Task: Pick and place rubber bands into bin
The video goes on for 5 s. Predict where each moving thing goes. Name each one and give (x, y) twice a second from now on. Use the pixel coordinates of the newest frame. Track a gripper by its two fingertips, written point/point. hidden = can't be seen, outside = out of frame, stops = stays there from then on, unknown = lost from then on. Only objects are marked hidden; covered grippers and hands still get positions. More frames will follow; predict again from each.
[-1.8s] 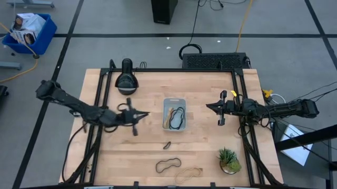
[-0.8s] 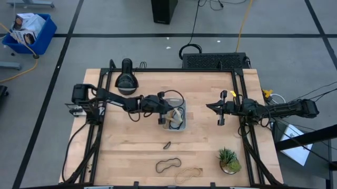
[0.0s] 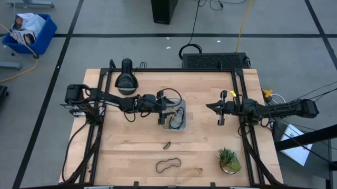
robot's left gripper: (174, 104)/(175, 113) (156, 108)/(156, 110) (148, 114)/(148, 115) (140, 110)/(140, 110) (138, 111)/(138, 111) (139, 113)/(139, 113) stops
robot's right gripper: (206, 105)/(206, 105) (206, 106)/(206, 106) (206, 106)/(206, 106) (205, 107)/(205, 107) (205, 107)/(205, 107) (205, 103)/(205, 103) (198, 115)/(198, 115) (176, 130)/(176, 130) (177, 155)/(177, 153) (178, 162)/(176, 157) (179, 164)/(177, 158)

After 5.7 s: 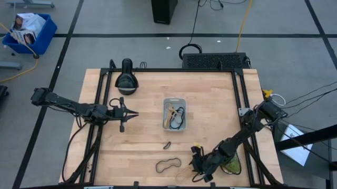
large tan rubber band: (187, 175) (188, 170) (188, 164) (195, 143) (205, 117) (204, 115) (190, 115) (178, 114) (175, 117) stops
robot's right gripper: (192, 170)/(189, 165) (193, 170)/(191, 166) (188, 163)/(188, 163) (189, 137)/(189, 137) (205, 112)/(205, 112) (206, 111)/(206, 111) (190, 110)/(190, 110) (175, 107)/(175, 107) (173, 111)/(173, 109) (176, 110)/(176, 103) (191, 101)/(191, 101)

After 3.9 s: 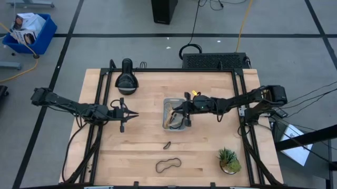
robot's left gripper: (139, 113)/(139, 115) (138, 114)/(139, 115) (138, 114)/(139, 115) (138, 113)/(138, 115) (138, 114)/(138, 116) (142, 123)/(142, 123) (159, 144)/(159, 145) (160, 157)/(159, 165) (161, 155)/(160, 164) (160, 158)/(160, 162) (159, 159)/(159, 159)
robot's right gripper: (173, 110)/(173, 109) (175, 111)/(176, 103) (188, 101)/(188, 100) (204, 102)/(204, 102) (206, 104)/(206, 104) stops

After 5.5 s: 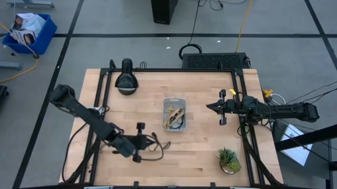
large black rubber band: (153, 142) (145, 127) (141, 117) (154, 113) (173, 113) stops
robot's left gripper: (155, 142)/(155, 142) (143, 127)/(143, 127) (139, 116)/(139, 117) (152, 110)/(152, 110) (174, 111)/(174, 111) (174, 110)/(174, 111) (173, 109)/(174, 117) (172, 116)/(171, 121) (167, 139)/(167, 139) (152, 122)/(152, 123) (147, 124)/(147, 124)

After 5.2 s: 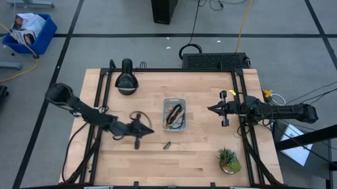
small black rubber band: (167, 145) (167, 145) (168, 145) (169, 142) (173, 130) (177, 121) (176, 124) stops
robot's left gripper: (154, 132)/(154, 132) (166, 143)/(166, 151) (166, 142)/(167, 152) (167, 148)/(167, 148) (174, 127)/(174, 127) (175, 120)/(175, 121) (174, 116)/(175, 124) (159, 112)/(159, 112) (138, 104)/(138, 104) (129, 108)/(129, 108) (128, 109)/(128, 109)

